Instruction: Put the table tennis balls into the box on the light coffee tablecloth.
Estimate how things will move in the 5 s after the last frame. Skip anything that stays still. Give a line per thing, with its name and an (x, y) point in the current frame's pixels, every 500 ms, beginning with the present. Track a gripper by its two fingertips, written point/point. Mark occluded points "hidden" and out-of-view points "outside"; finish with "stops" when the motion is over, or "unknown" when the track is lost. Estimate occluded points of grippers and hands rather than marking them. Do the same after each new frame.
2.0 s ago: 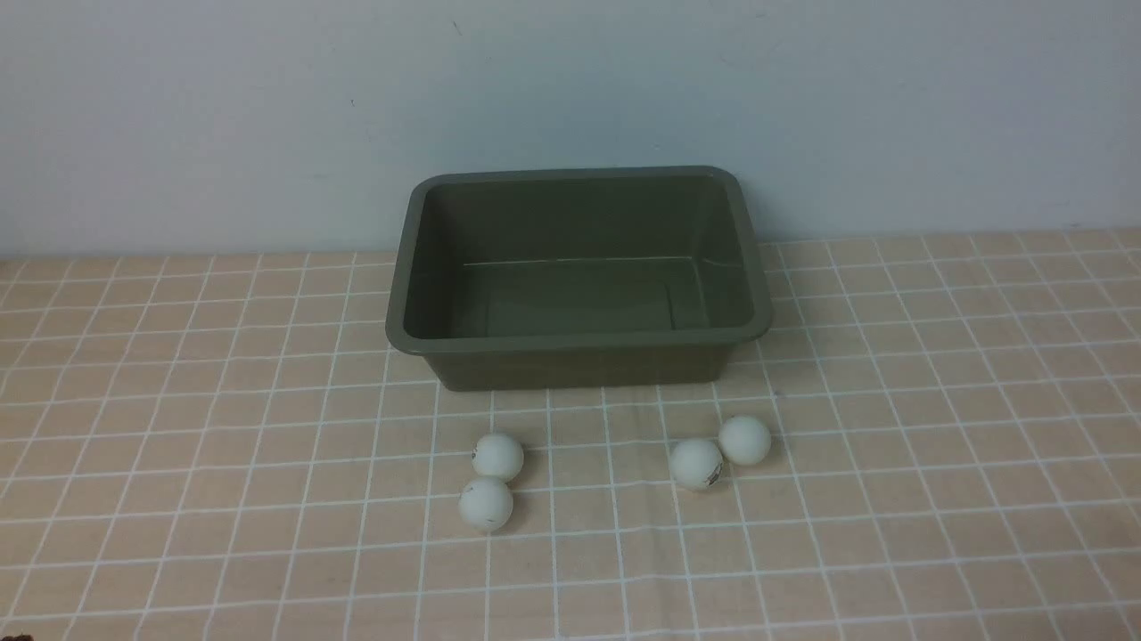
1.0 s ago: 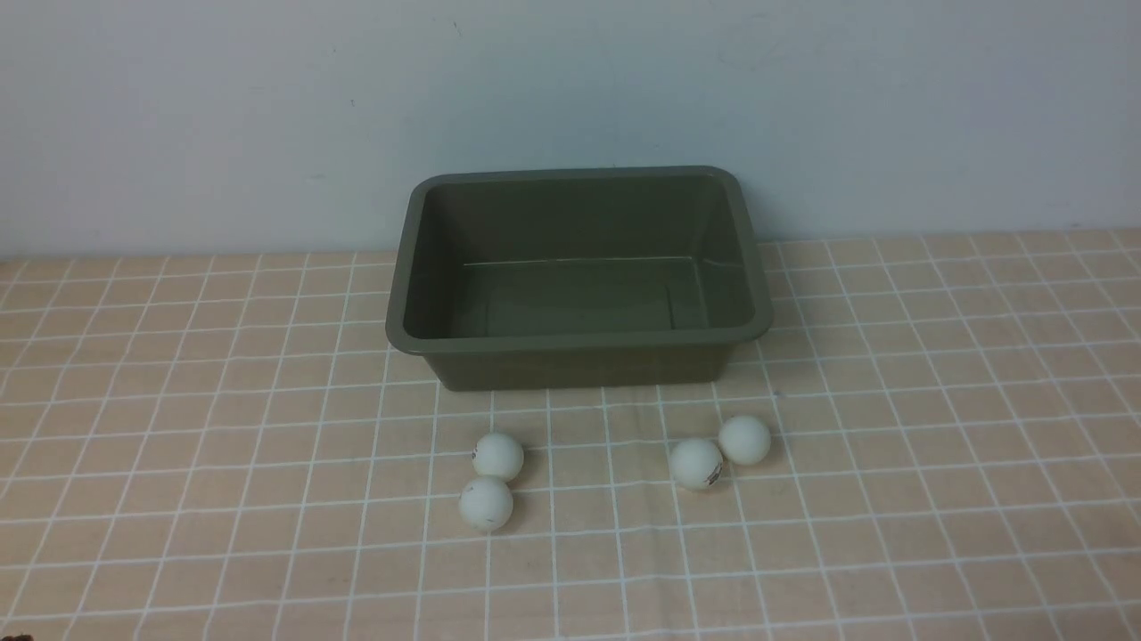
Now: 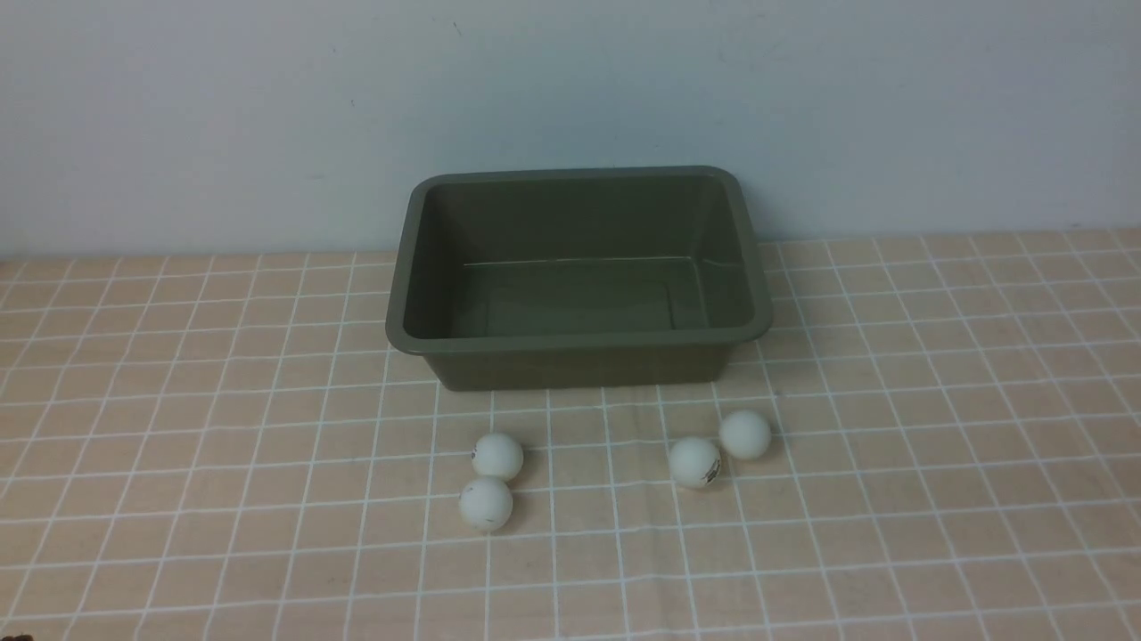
robot's left gripper: outside outside outside (125, 554)/(128, 555) (303, 375)/(351, 403) (310, 388)/(342, 401) (362, 392)/(404, 406) (432, 469)/(484, 486) (484, 473)/(553, 488) (462, 480)/(521, 488) (469, 497)/(527, 503)

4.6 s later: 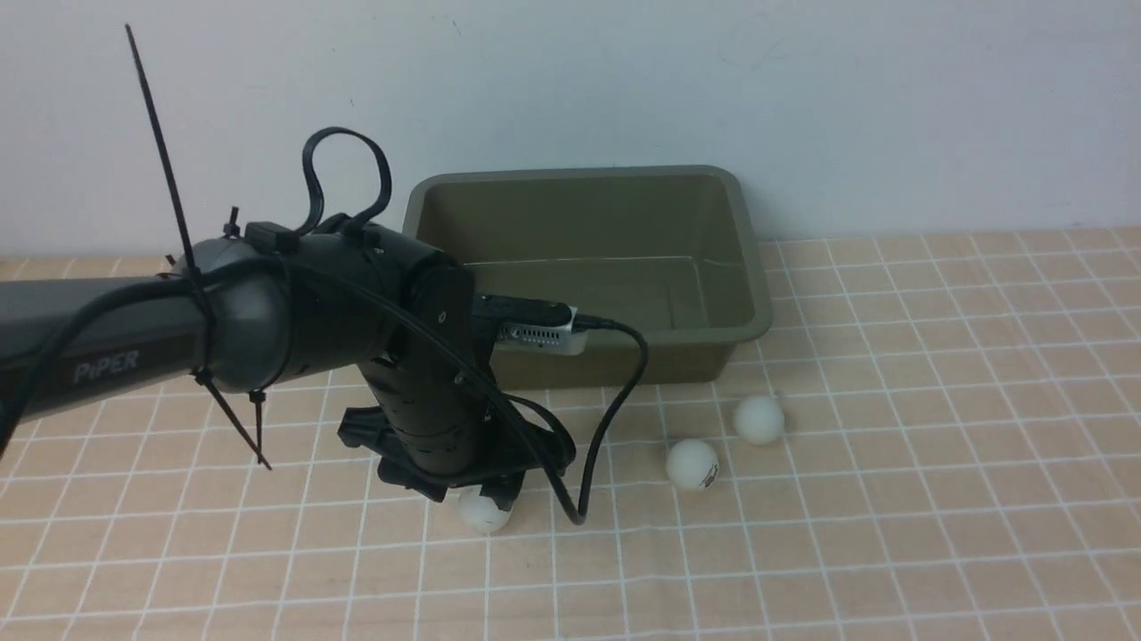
white table tennis ball: (483, 507) (471, 519) (458, 530) (477, 416) (496, 268) (485, 196) (469, 299) hidden hidden hidden (540, 349)
robot's left gripper: (457, 495)/(517, 503) (470, 503)/(528, 509) (463, 521)/(512, 528) (512, 407)/(561, 423) (499, 268)/(536, 286) (476, 177)/(519, 191) (445, 173)/(495, 198) (456, 237)/(505, 247) (471, 420)/(495, 431) (471, 434)/(533, 449) (463, 442)/(532, 446)

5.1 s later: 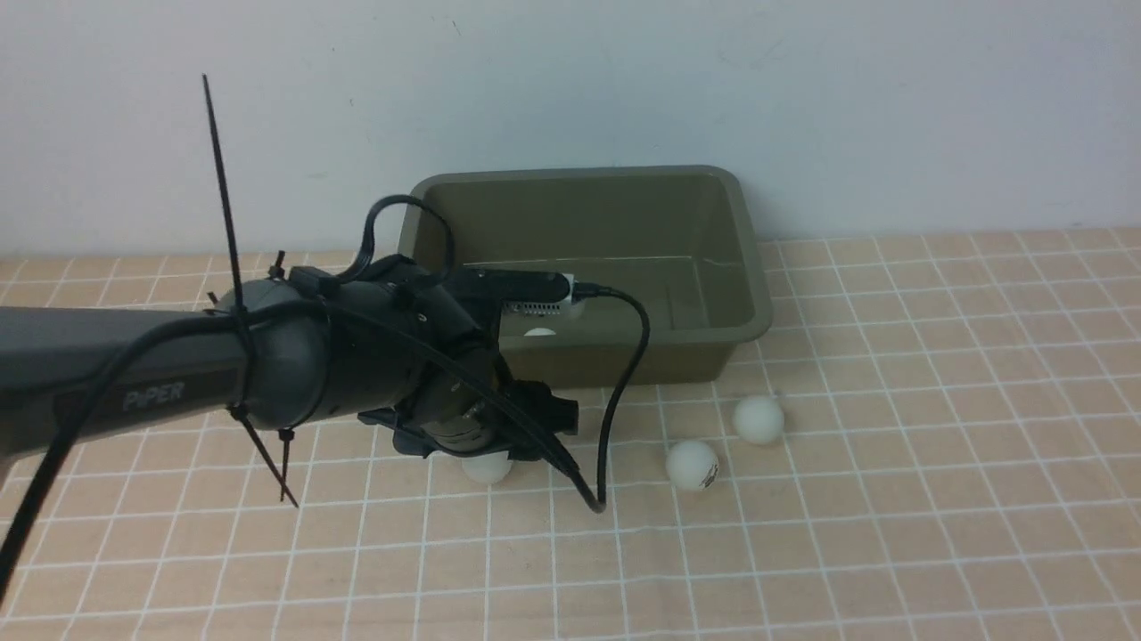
white table tennis ball: (540, 349) hidden hidden hidden (610, 347) hidden hidden (624, 349) stops
robot's left gripper: (466, 445)/(535, 448) (463, 462)/(512, 466) (585, 343)/(636, 355) (496, 268)/(548, 277) (449, 210)/(451, 211) (414, 371)/(414, 371) (401, 420)/(401, 420) (416, 438)/(416, 438) stops
robot's right gripper: outside outside outside outside outside (1108, 532)/(1108, 532) (848, 413)/(848, 412) (781, 309)/(781, 309) (828, 303)/(828, 302) (832, 302)/(835, 300) (763, 356)/(807, 335)

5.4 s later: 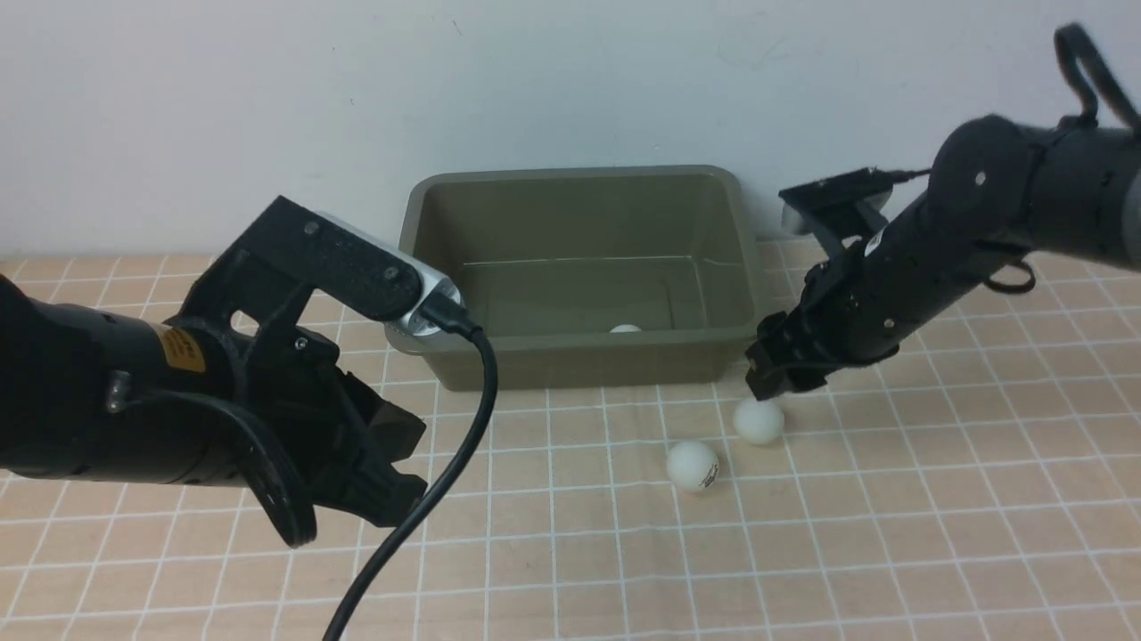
white table tennis ball: (759, 418) (759, 418) (759, 418) hidden hidden (661, 315) (629, 281) (619, 269) (618, 264) (618, 260) (630, 259)
robot's right gripper: (756, 391)/(798, 374) (746, 407)/(787, 390) (732, 436)/(771, 421) (861, 345)/(901, 326) (650, 268)/(680, 251) (683, 178)/(729, 148) (848, 69)/(852, 68) (849, 453)/(852, 450) (686, 483)/(721, 454) (673, 438)/(712, 412) (681, 470)/(719, 444)

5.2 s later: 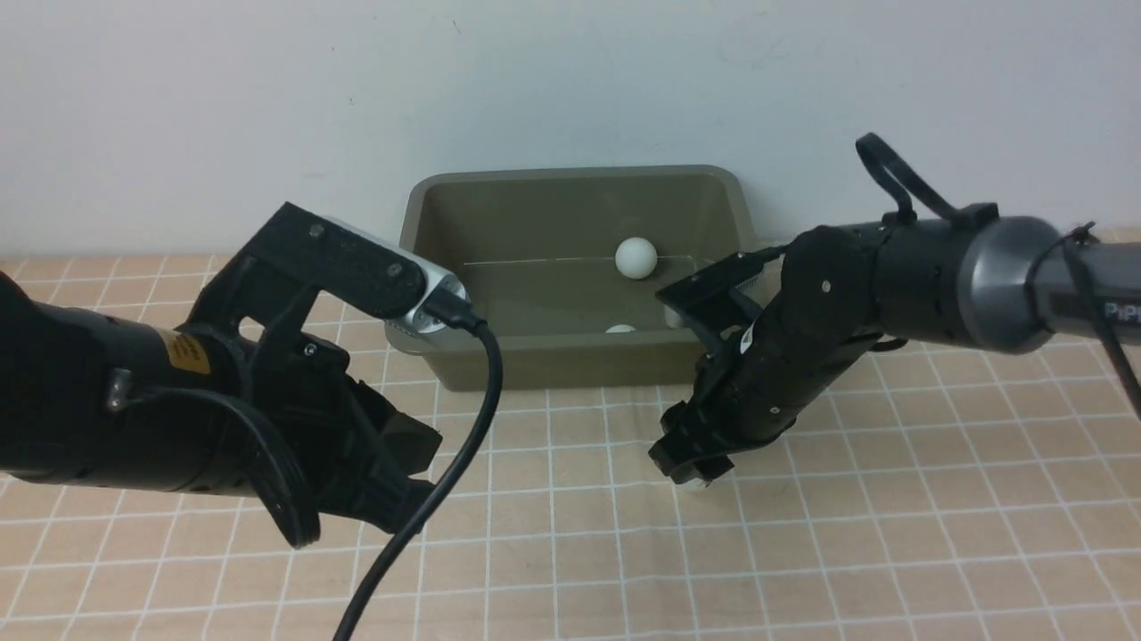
white table tennis ball: (620, 345) (620, 345) hidden hidden hidden hidden (521, 351) stops
white table tennis ball: (635, 258) (611, 261) stops
white table tennis ball: (692, 465) hidden hidden hidden (678, 272) (679, 265) (680, 256) stops
robot's left gripper: (433, 450)/(433, 450) (433, 451)/(433, 451) (432, 451)/(432, 451) (432, 462)/(432, 462) (434, 447)/(434, 447) (435, 438)/(435, 438) (445, 427)/(445, 427) (456, 377)/(456, 377) (488, 390)/(488, 390) (180, 185)/(180, 185) outside
robot's right gripper: (673, 474)/(710, 449) (703, 461)/(733, 431) (668, 263)/(701, 238) (650, 225)/(693, 190) outside outside outside (1137, 534)/(1137, 534) (1132, 554)/(1132, 554) (1129, 564)/(1129, 564) (1129, 565)/(1129, 565)

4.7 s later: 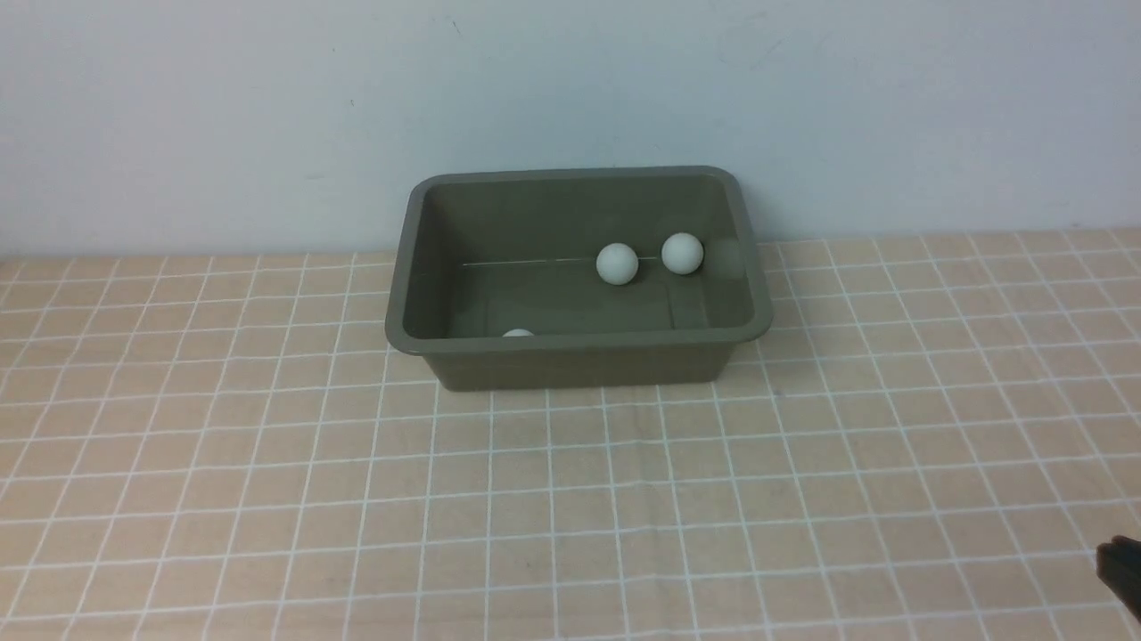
robot's right gripper: (1129, 565)/(1129, 565) (1129, 565)/(1129, 565) (1129, 565)/(1129, 565) (1129, 566)/(1129, 566) (1128, 566)/(1128, 566) (1128, 566)/(1128, 566) outside outside outside outside outside

